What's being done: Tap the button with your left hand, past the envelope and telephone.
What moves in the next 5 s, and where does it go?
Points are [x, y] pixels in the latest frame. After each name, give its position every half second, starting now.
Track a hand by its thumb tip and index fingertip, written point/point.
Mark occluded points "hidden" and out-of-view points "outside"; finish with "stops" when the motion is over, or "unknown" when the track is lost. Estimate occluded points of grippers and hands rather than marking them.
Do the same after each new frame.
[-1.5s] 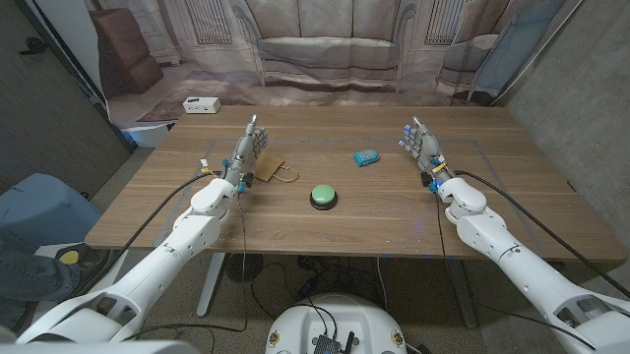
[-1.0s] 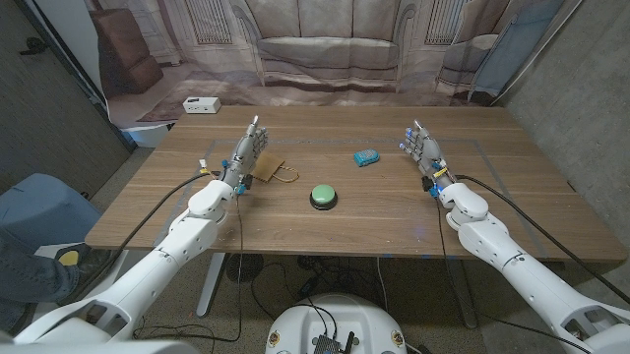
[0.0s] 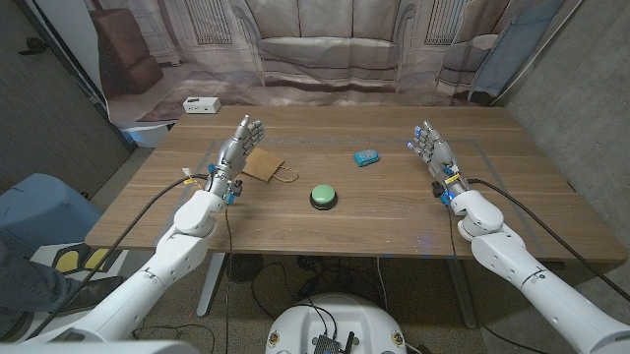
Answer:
left hand: [247, 116]/[259, 122] [245, 121]/[257, 123] [242, 126]/[256, 125] [245, 135]/[258, 132] [255, 141]/[264, 137] [264, 150]/[272, 143] [274, 160]/[280, 149] [284, 167]/[285, 151] [294, 175]/[291, 156] [302, 181]/[297, 158] [308, 186]/[302, 161]

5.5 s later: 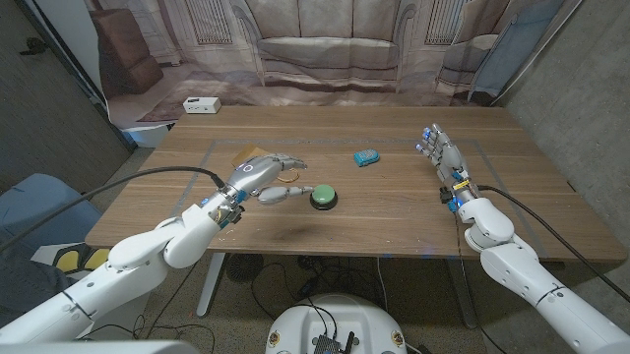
left hand: [314, 189]/[307, 165] [321, 192]/[314, 170] [324, 197]/[319, 176] [326, 201]/[321, 181] [328, 204]/[321, 183] [329, 206]/[322, 186] [329, 207]/[322, 189] [331, 209]/[325, 192] stops
right hand: [434, 125]/[426, 130] [439, 127]/[430, 132] [442, 127]/[433, 132] [443, 127]/[434, 132] stops

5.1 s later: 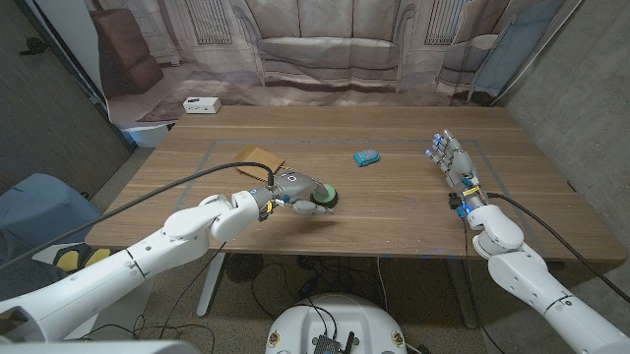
left hand: [334, 210]/[327, 194] [335, 209]/[328, 193] [336, 208]/[330, 191] [335, 208]/[329, 192] [333, 208]/[327, 192] [331, 206]/[323, 191] [329, 201]/[321, 186] [329, 194]/[320, 177] [328, 187]/[320, 169] [323, 175]/[315, 157] [315, 160]/[306, 144]

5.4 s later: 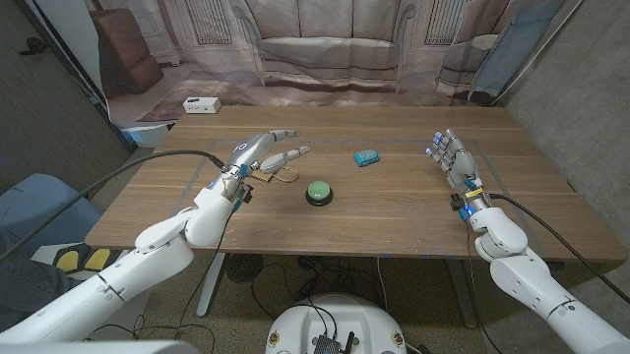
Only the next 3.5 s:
left hand: [309, 148]/[299, 134] [297, 140]/[289, 129] [286, 133]/[279, 126] [277, 129]/[271, 124] [268, 125]/[263, 122] [264, 123]/[259, 123] [261, 122]/[257, 125] [258, 121]/[256, 126]

